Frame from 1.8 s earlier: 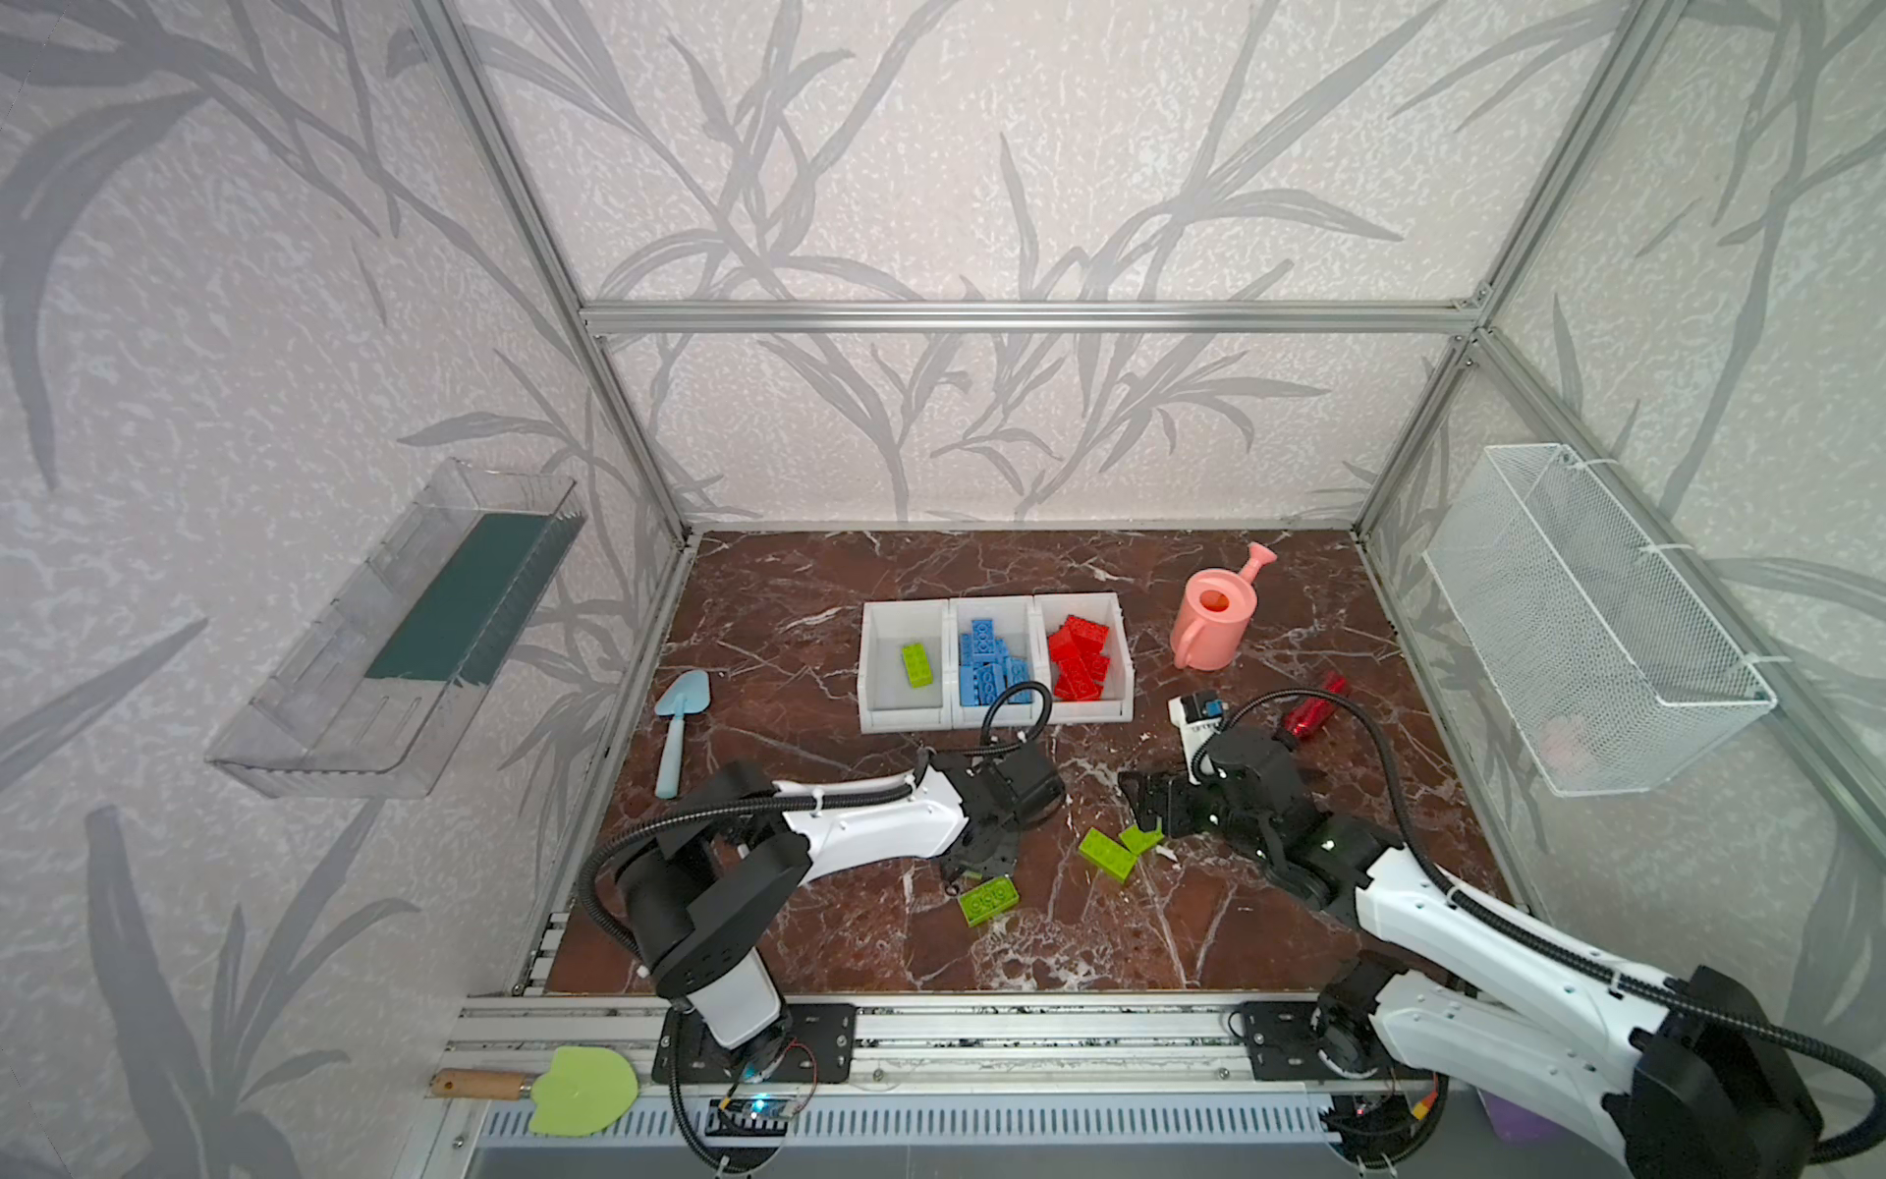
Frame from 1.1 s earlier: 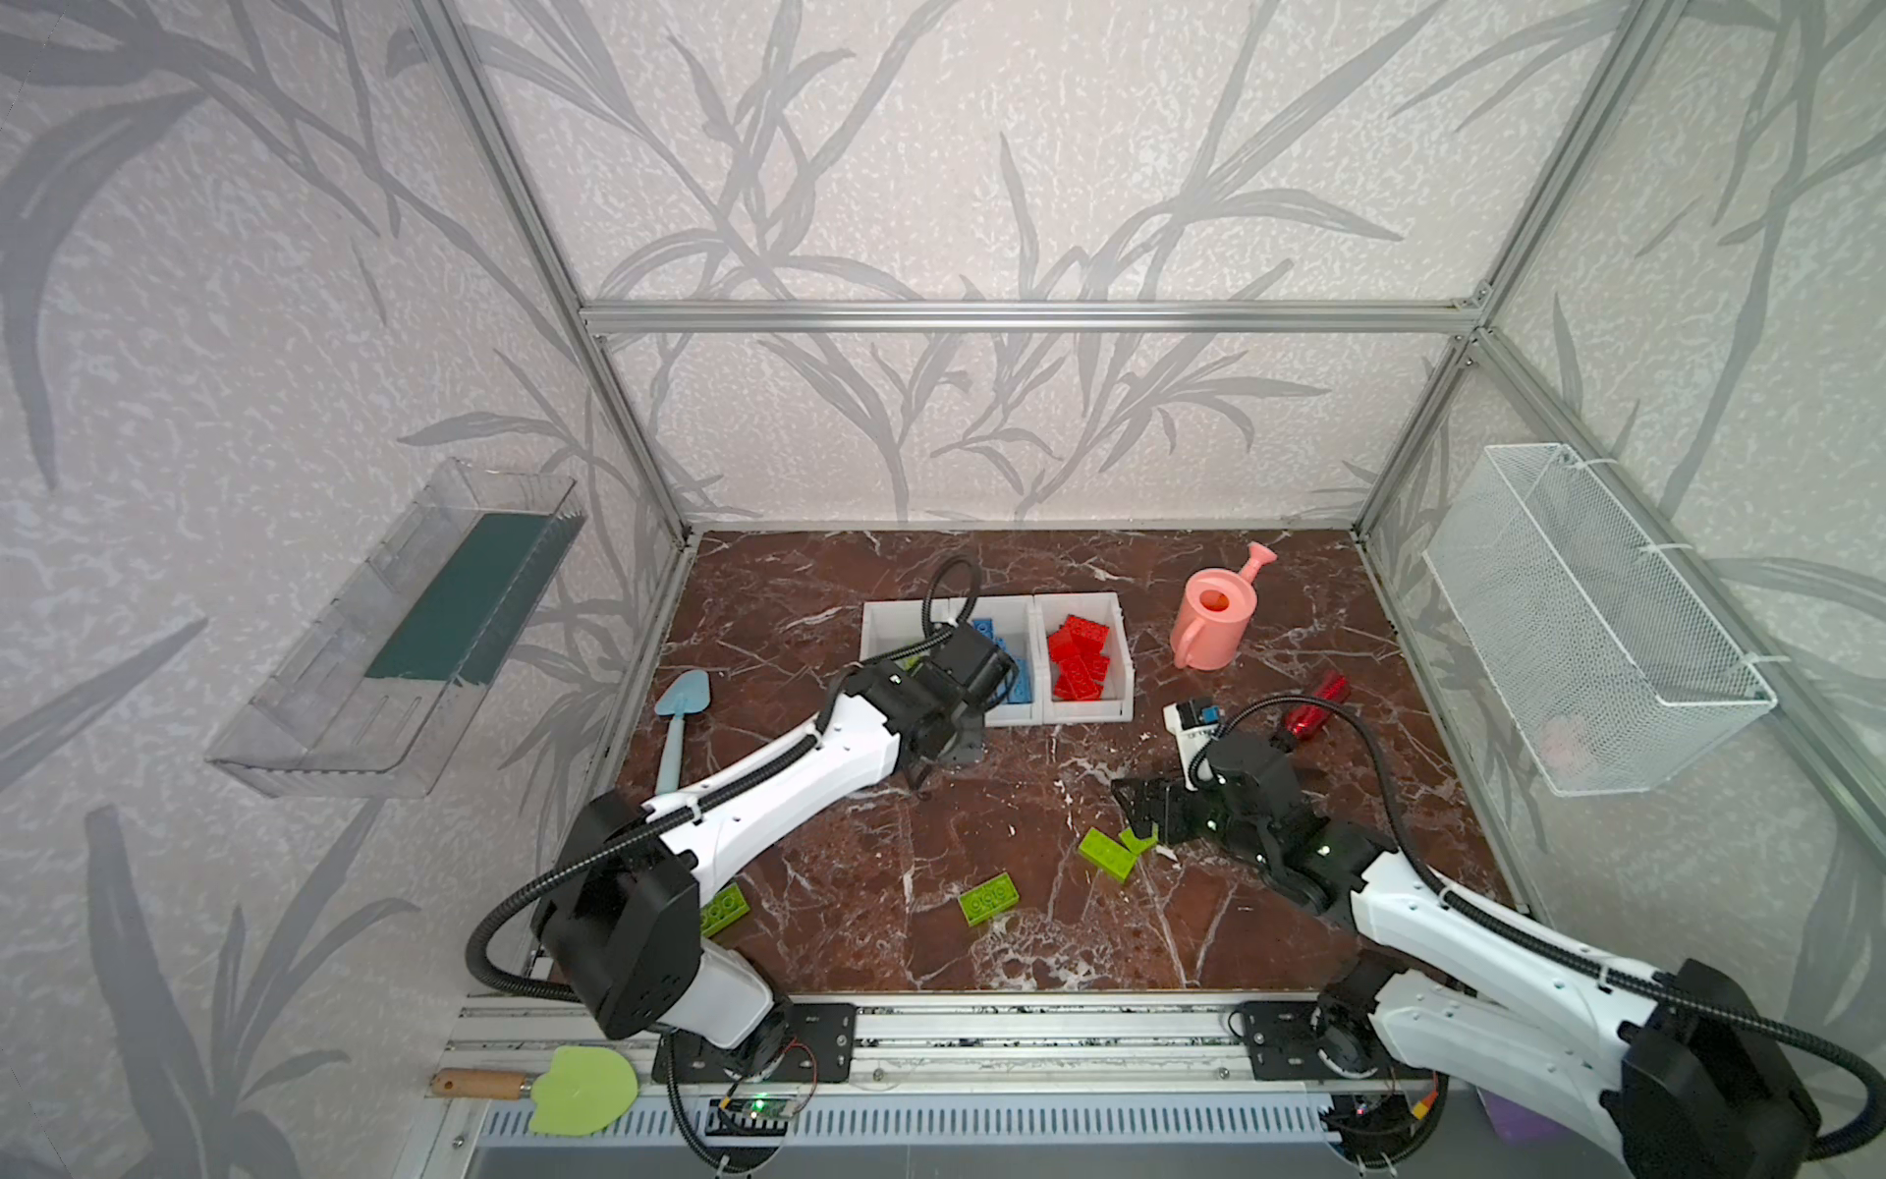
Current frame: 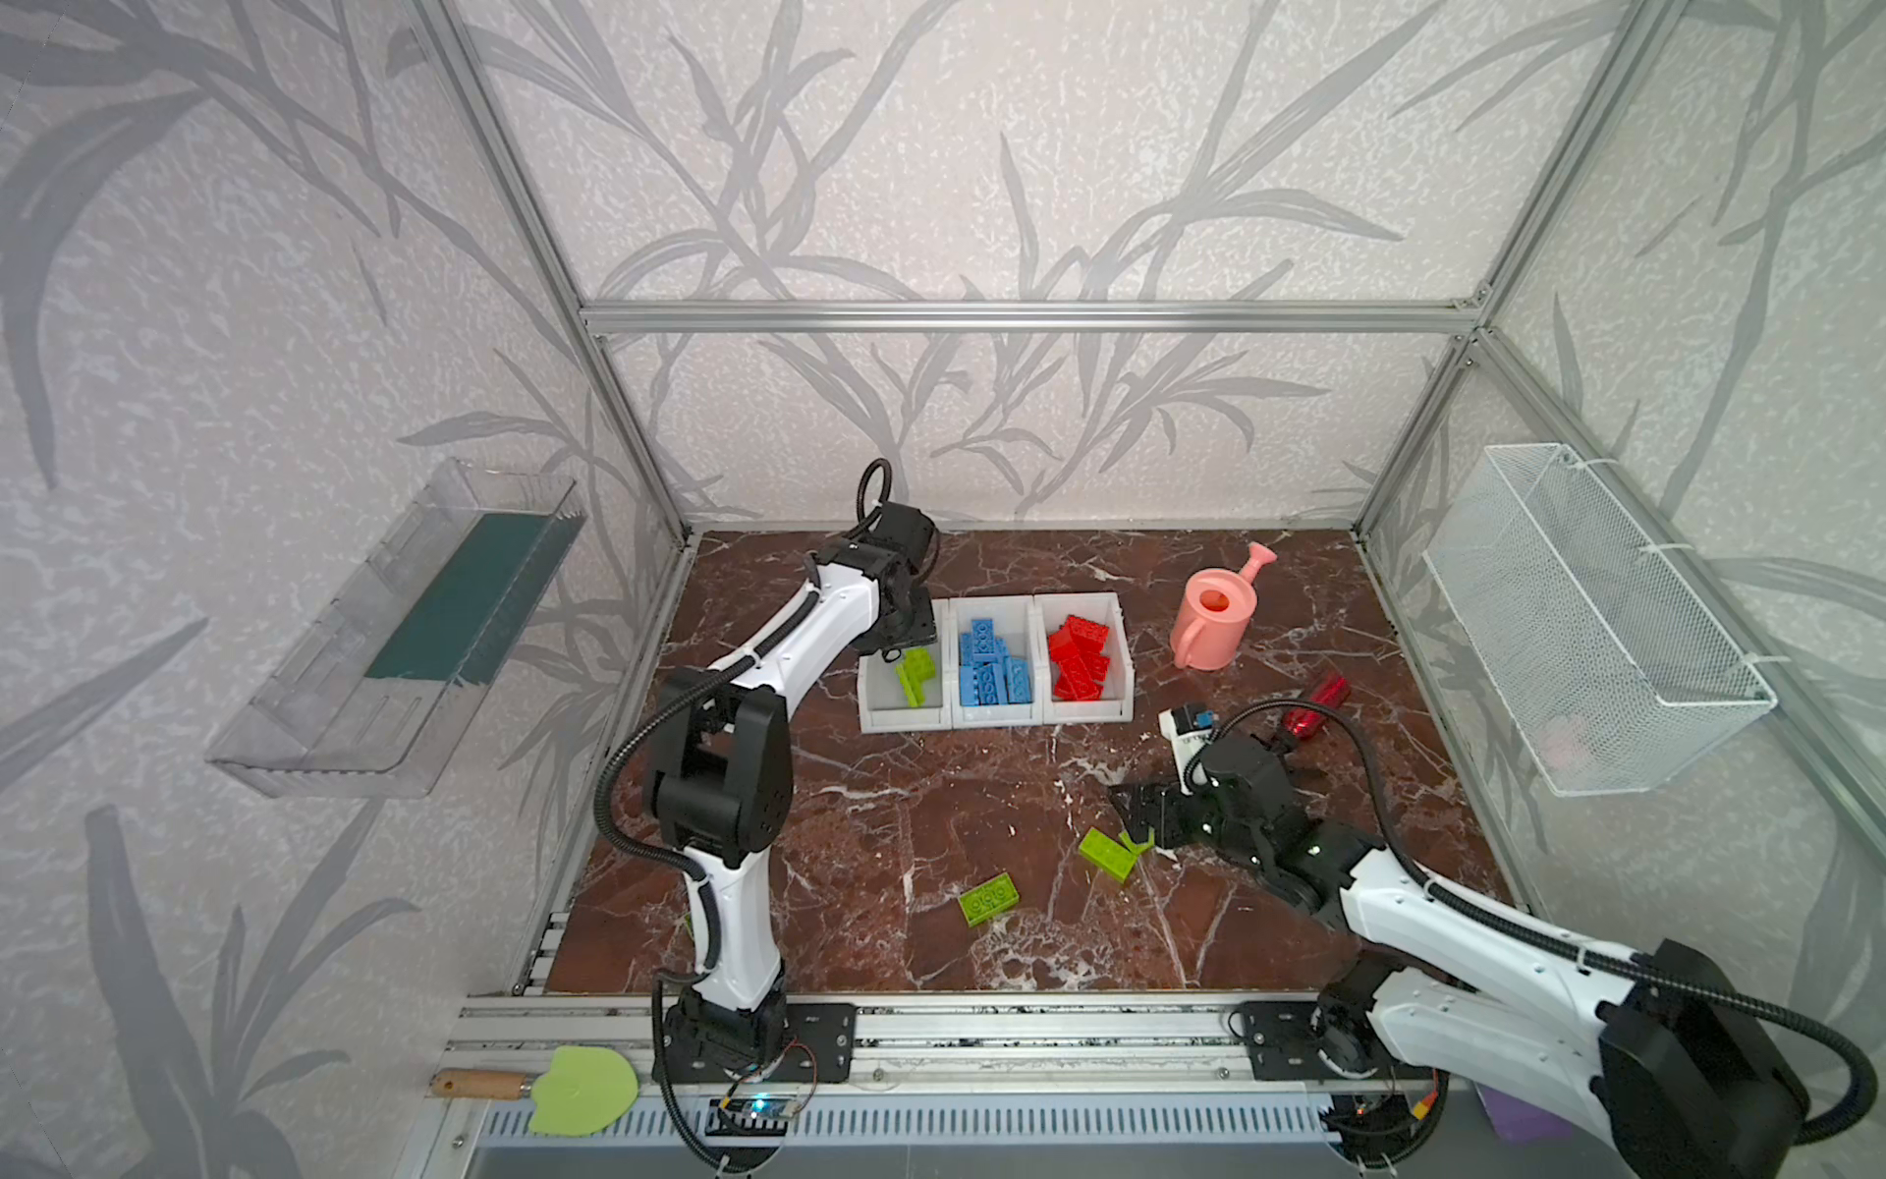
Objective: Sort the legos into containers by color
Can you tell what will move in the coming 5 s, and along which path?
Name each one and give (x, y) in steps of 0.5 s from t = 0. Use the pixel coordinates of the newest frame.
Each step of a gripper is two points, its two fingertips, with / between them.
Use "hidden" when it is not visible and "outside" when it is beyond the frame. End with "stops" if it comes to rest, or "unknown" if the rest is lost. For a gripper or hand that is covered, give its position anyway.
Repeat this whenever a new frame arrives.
green lego brick: (1108, 855) (1108, 855) (1108, 855) (1108, 855) hidden hidden hidden hidden (899, 678) stops
robot's left gripper: (881, 641)/(921, 633) (869, 634)/(922, 620) (860, 698)/(914, 680) (825, 756)/(880, 739) (820, 767)/(875, 750) (805, 771)/(861, 754) (740, 774)/(811, 755) (732, 775)/(816, 753) (757, 776)/(840, 761) (807, 763)/(884, 763) (887, 762)/(959, 788)
robot's right gripper: (1111, 792)/(1163, 782) (1111, 795)/(1164, 780) (1082, 829)/(1128, 802) (1080, 858)/(1118, 828) (1095, 855)/(1116, 838) (1076, 826)/(1096, 811) (987, 739)/(1007, 724) (900, 670)/(920, 658) (881, 645)/(909, 630) (883, 656)/(921, 636) (989, 670)/(1034, 646)

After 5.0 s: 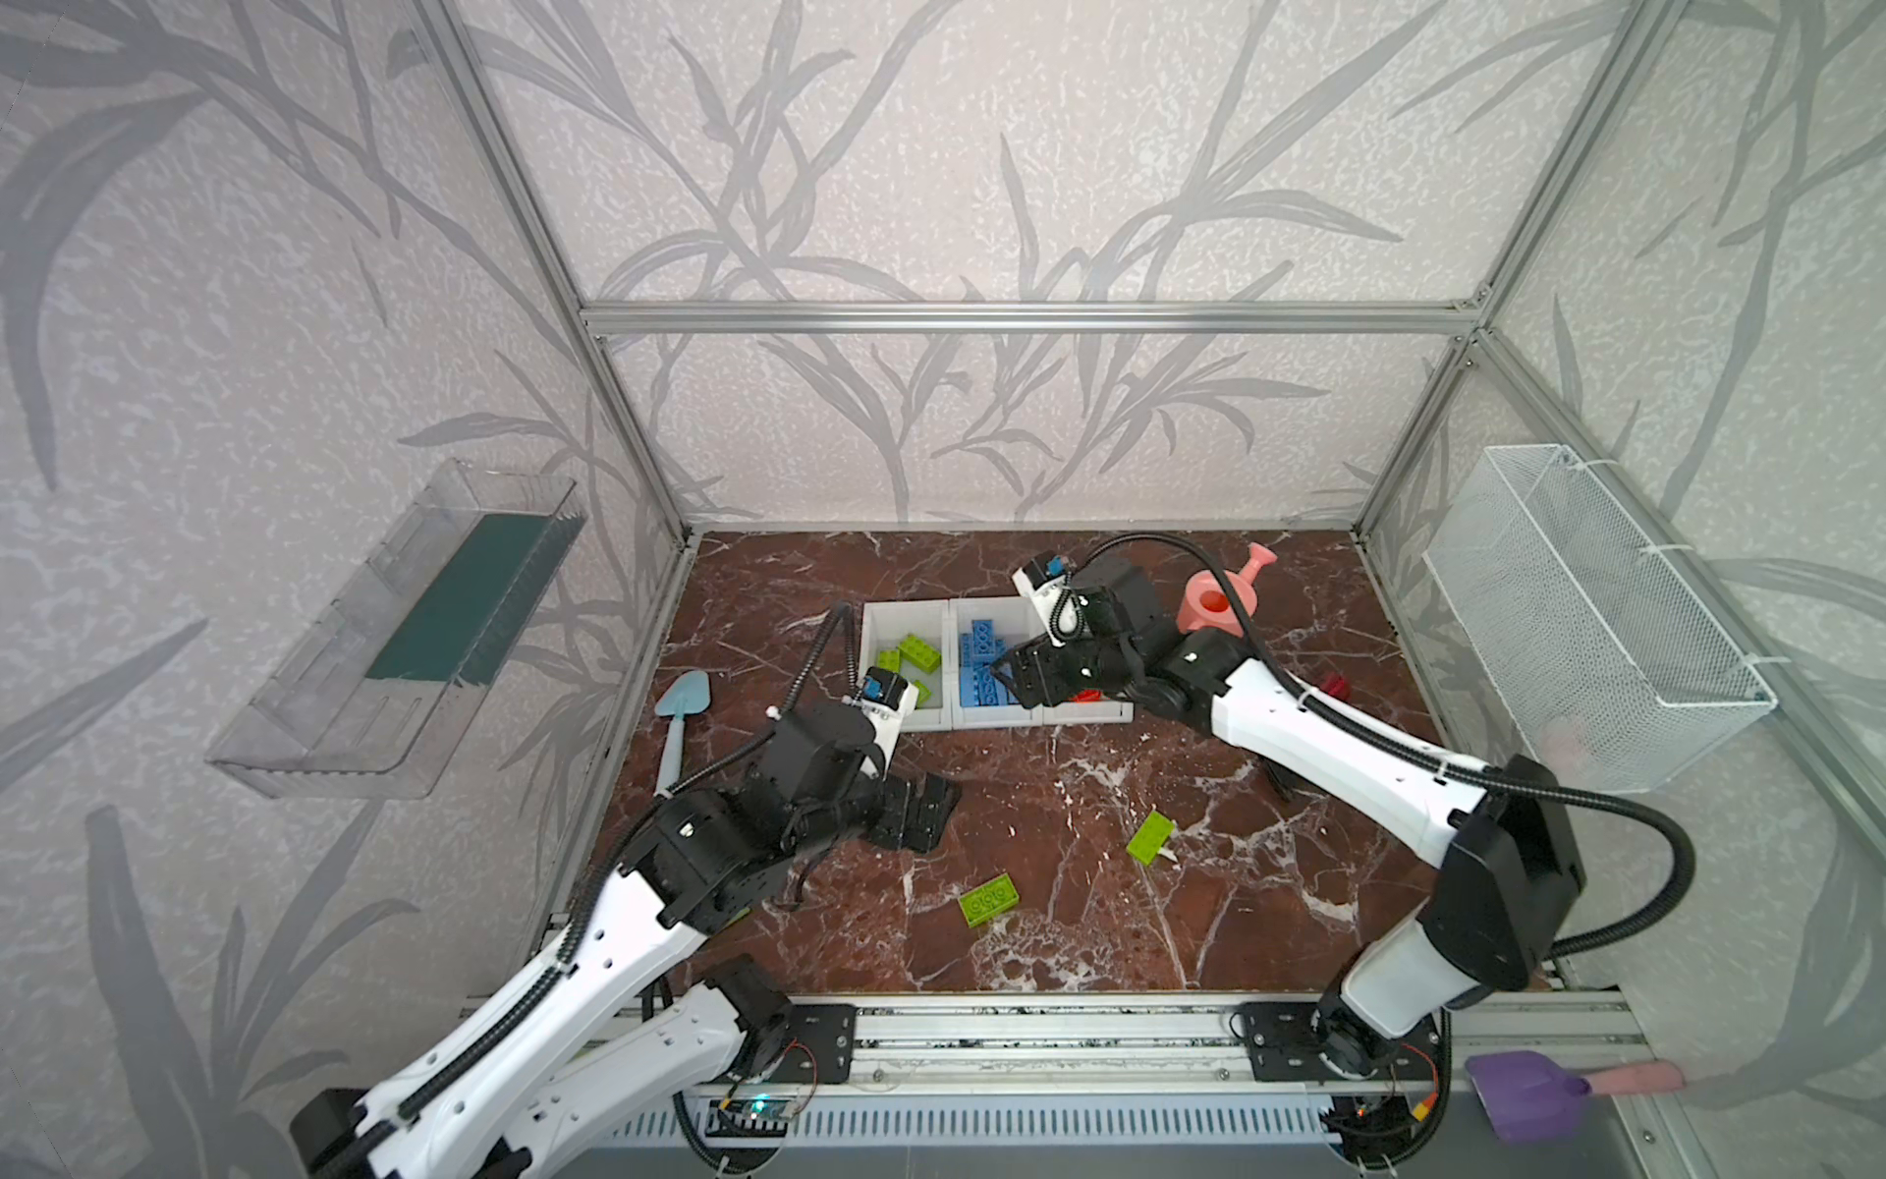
green lego brick: (987, 899) (987, 899) hidden hidden hidden hidden hidden hidden hidden hidden (911, 672)
robot's left gripper: (887, 762)/(959, 788) (941, 812)/(1006, 860) (941, 840)/(1004, 889) (943, 870)/(1004, 915) (944, 885)/(989, 918) (953, 883)/(980, 902) (954, 846)/(977, 858) (912, 753)/(938, 756) (892, 668)/(916, 667) (907, 659)/(928, 657) (905, 661)/(930, 660)
robot's right gripper: (989, 670)/(1034, 646) (1089, 744)/(1136, 727) (1123, 775)/(1174, 762) (1124, 770)/(1174, 759) (1122, 768)/(1173, 758) (1122, 770)/(1172, 760) (1121, 770)/(1172, 760) (1119, 770)/(1168, 759) (1115, 767)/(1162, 756) (1098, 785)/(1147, 775) (1089, 788)/(1138, 779)

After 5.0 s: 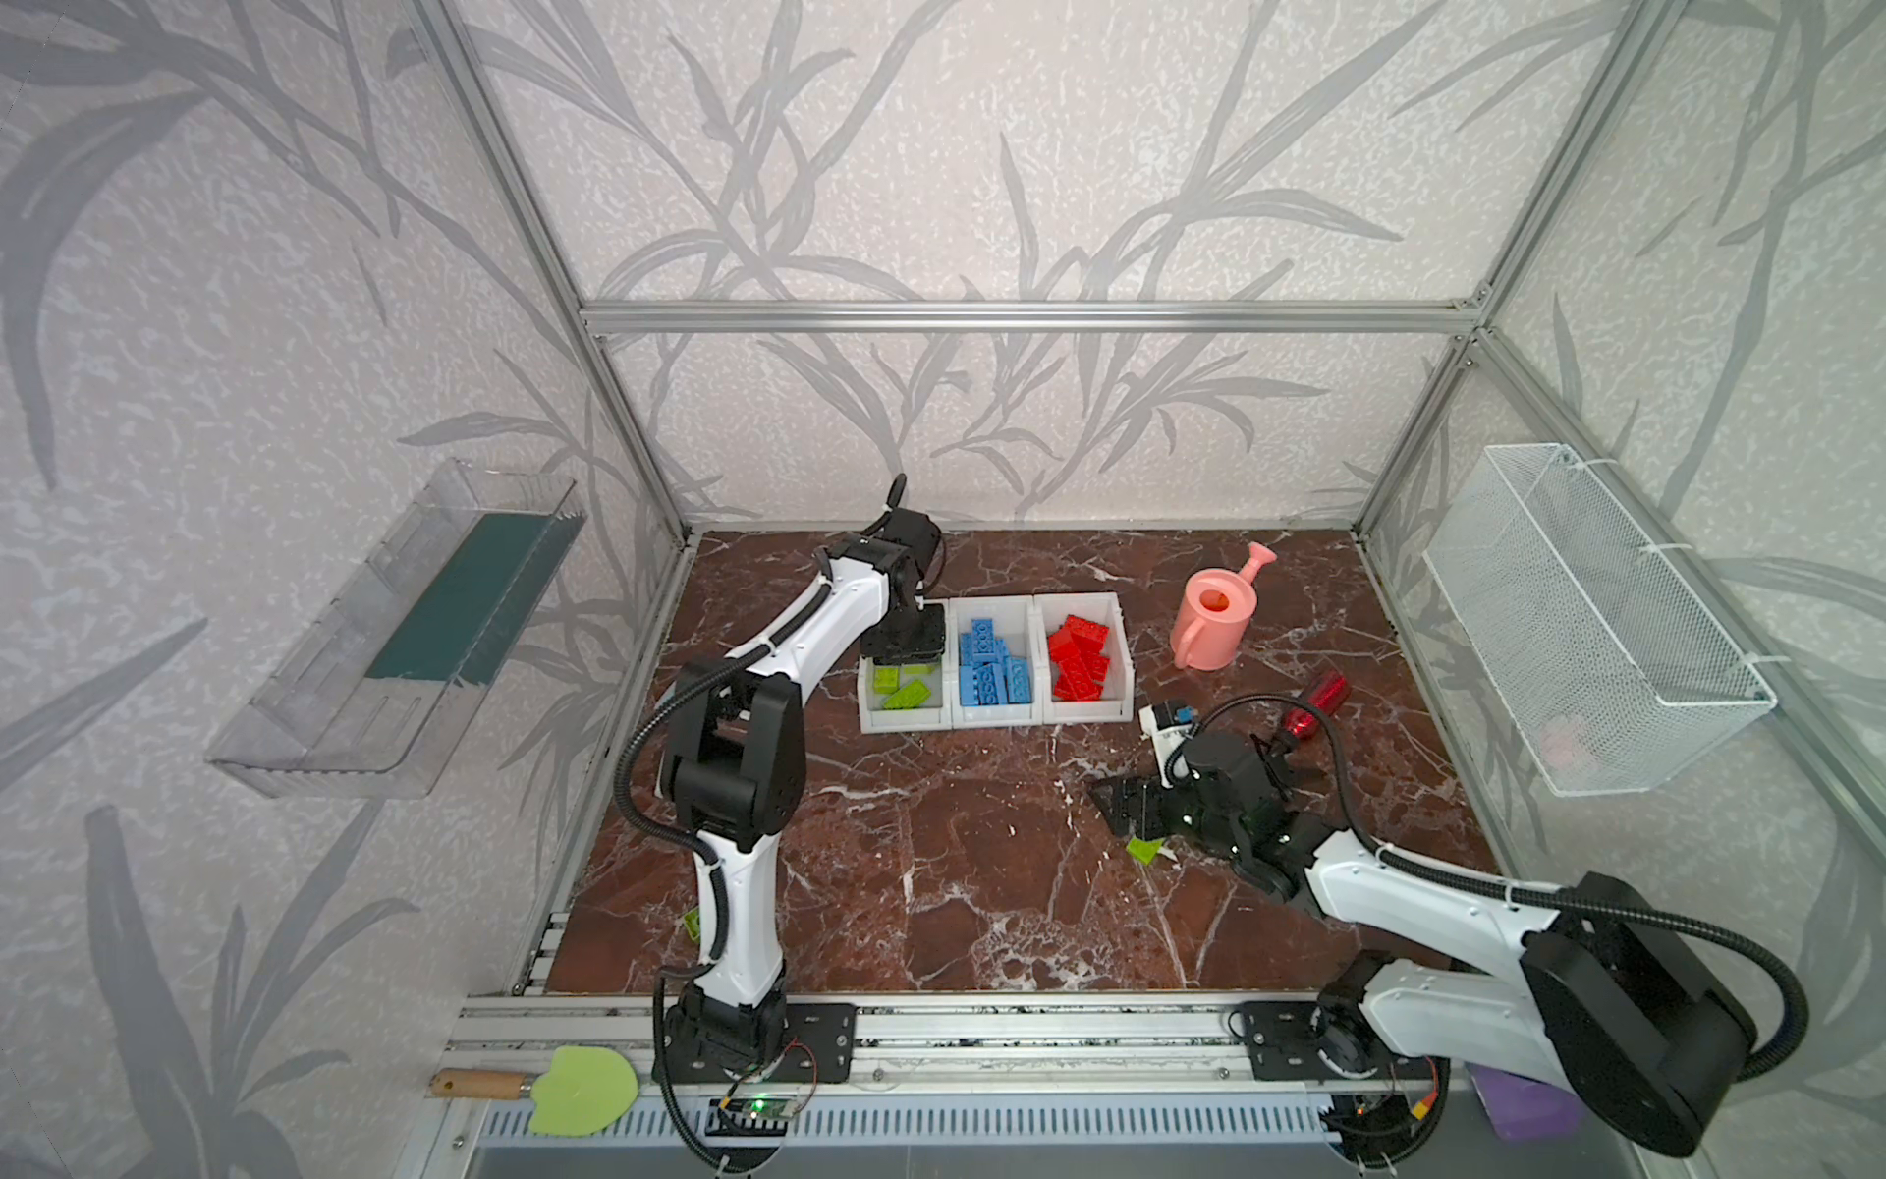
green lego brick: (1149, 837) (1149, 837) (1149, 837) hidden hidden hidden hidden hidden (926, 643) stops
robot's left gripper: (904, 660)/(930, 658) (883, 651)/(931, 647) (835, 675)/(912, 667) (783, 737)/(866, 730) (776, 747)/(859, 741) (774, 747)/(857, 741) (739, 747)/(827, 736) (694, 756)/(786, 733) (702, 757)/(793, 735) (693, 760)/(785, 733) (661, 791)/(733, 724)
robot's right gripper: (1089, 788)/(1138, 779) (1099, 788)/(1153, 782) (1138, 818)/(1200, 826) (1128, 841)/(1189, 856) (1095, 831)/(1145, 835) (1108, 828)/(1132, 827) (1049, 769)/(1071, 763) (946, 664)/(966, 657) (900, 623)/(919, 619) (885, 625)/(924, 617) (943, 646)/(983, 635)

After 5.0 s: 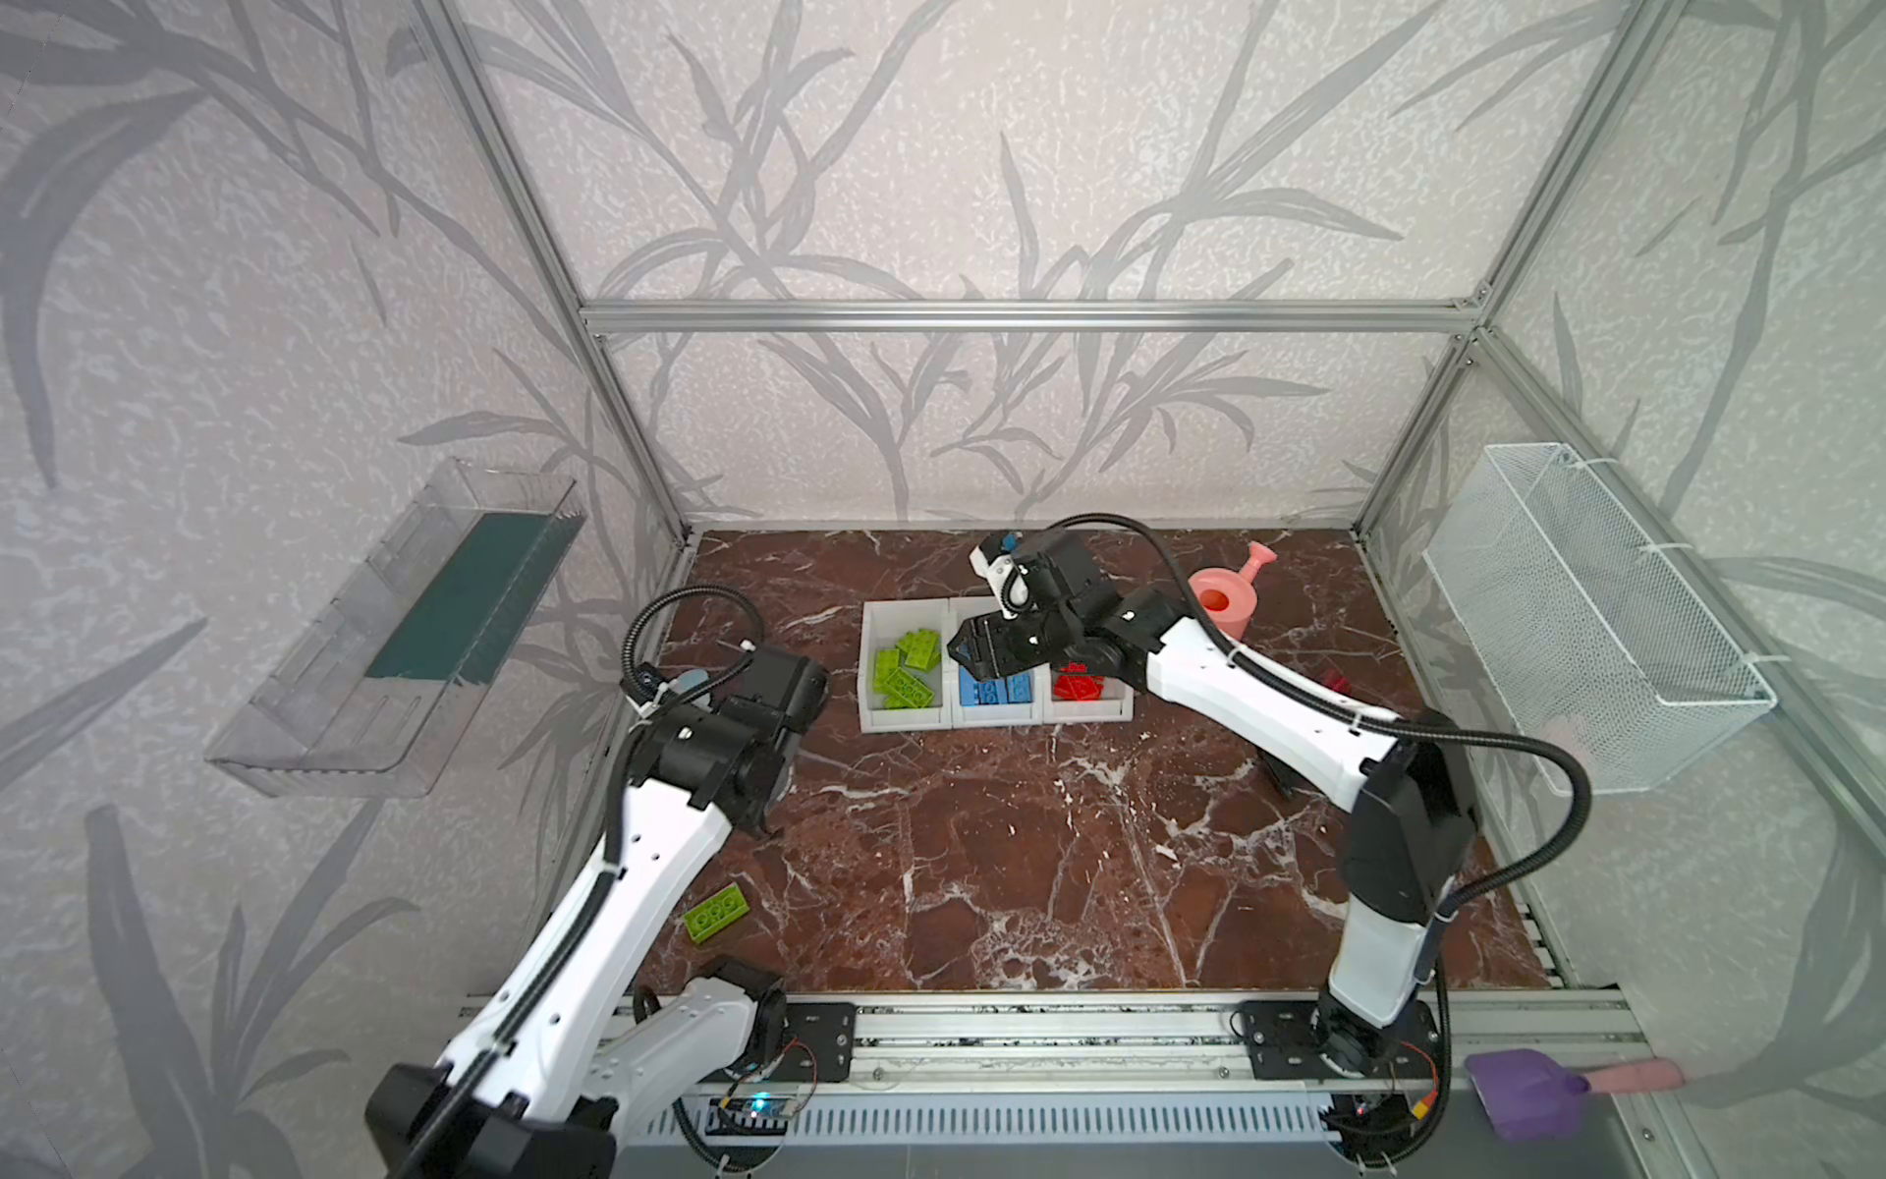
green lego brick: (713, 914) (713, 914) hidden hidden (725, 867) (728, 849) hidden (902, 649) stops
robot's left gripper: (662, 795)/(733, 727) (670, 926)/(697, 843) (705, 947)/(714, 865) (712, 936)/(715, 870) (713, 893)/(716, 873) (717, 806)/(726, 785) (797, 689)/(814, 675) (882, 631)/(900, 623) (884, 630)/(939, 614) (830, 639)/(904, 619) (735, 710)/(818, 687)
robot's right gripper: (948, 649)/(989, 637) (1014, 716)/(1055, 701) (1018, 722)/(1059, 708) (1025, 721)/(1065, 708) (1026, 724)/(1065, 712) (1036, 735)/(1075, 723) (1092, 761)/(1131, 750) (1112, 760)/(1152, 752) (1113, 752)/(1162, 742) (1153, 726)/(1226, 716) (1210, 721)/(1291, 713)

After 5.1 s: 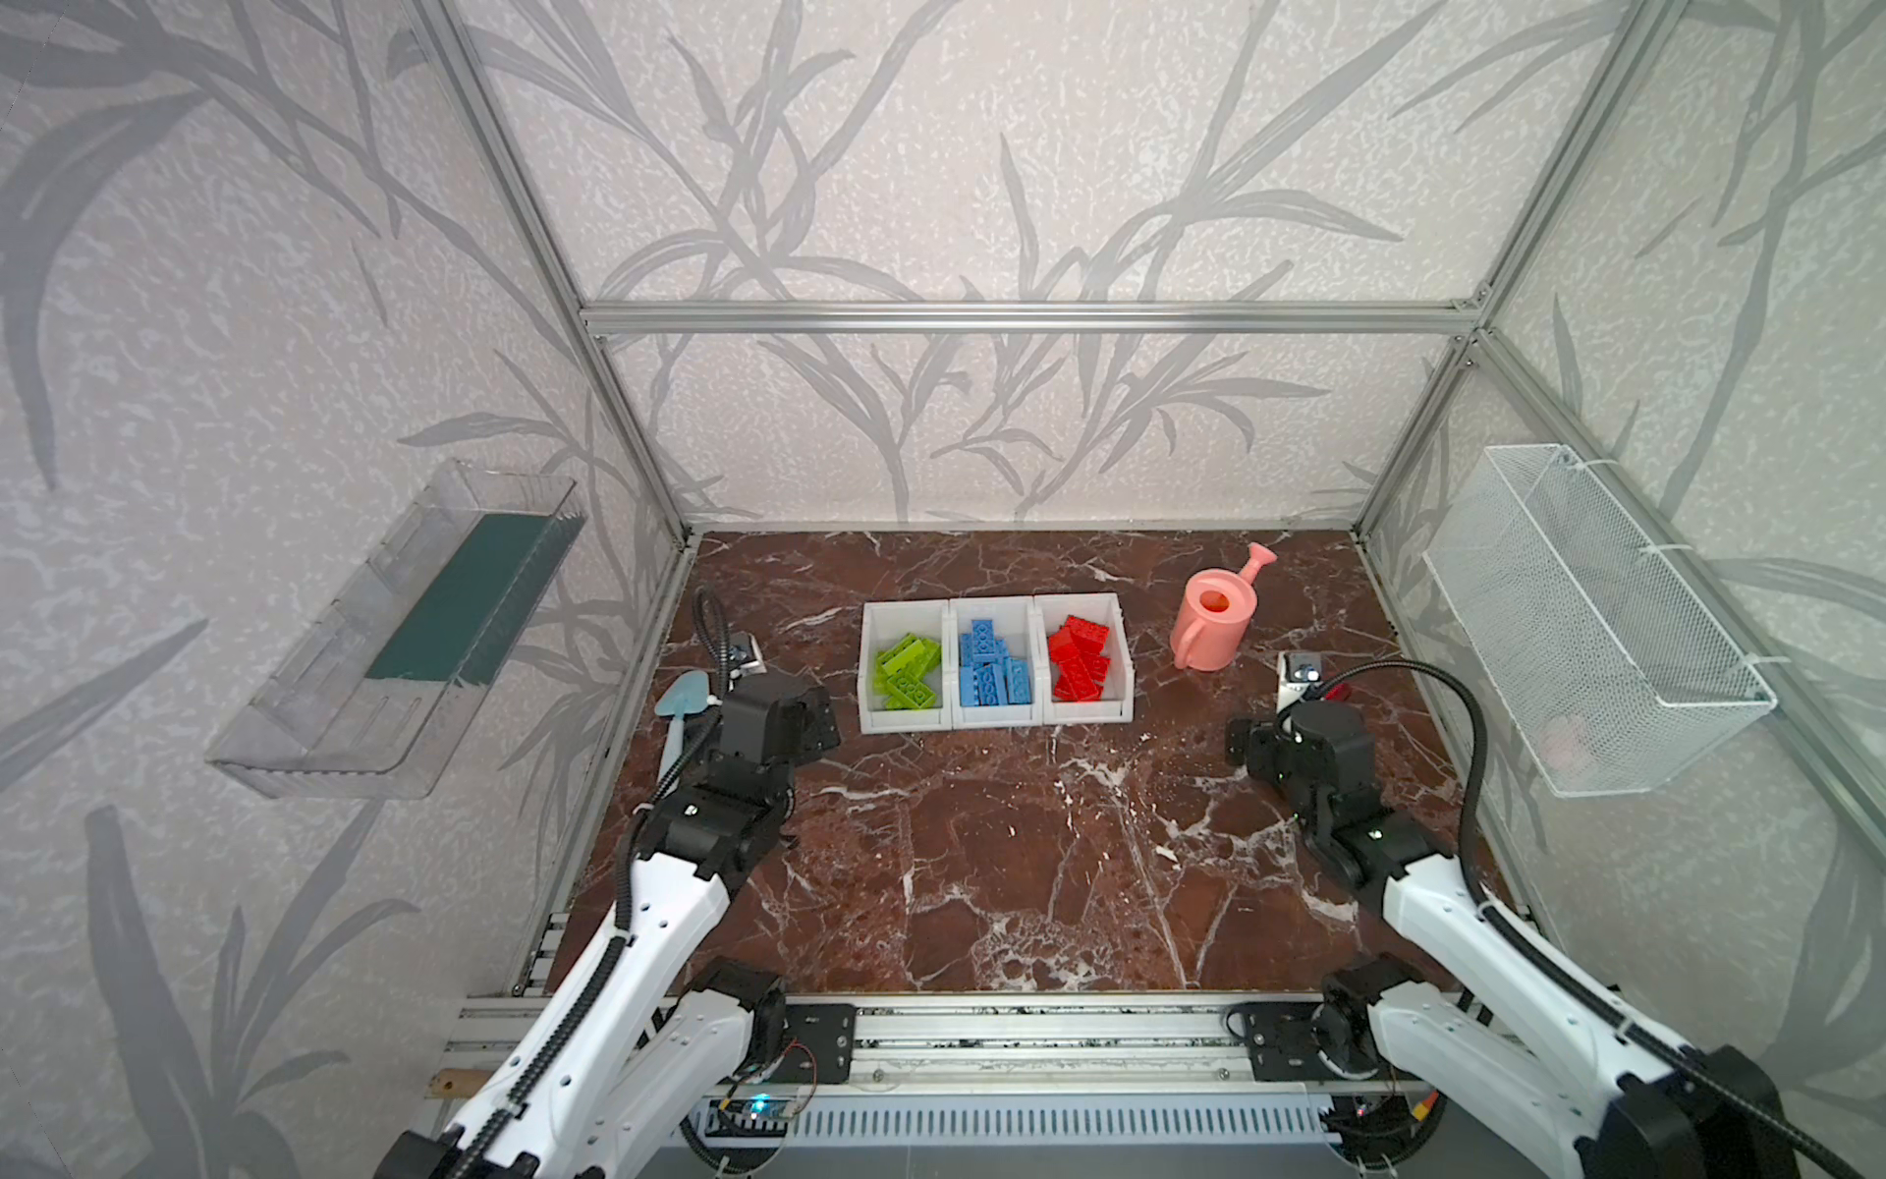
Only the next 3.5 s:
robot's right gripper: (1233, 706)/(1316, 705) (1259, 703)/(1338, 709) (1244, 680)/(1318, 687) (1223, 712)/(1296, 708) (1208, 672)/(1278, 664) (1202, 683)/(1271, 674) (1206, 703)/(1276, 692) (1202, 676)/(1272, 665)

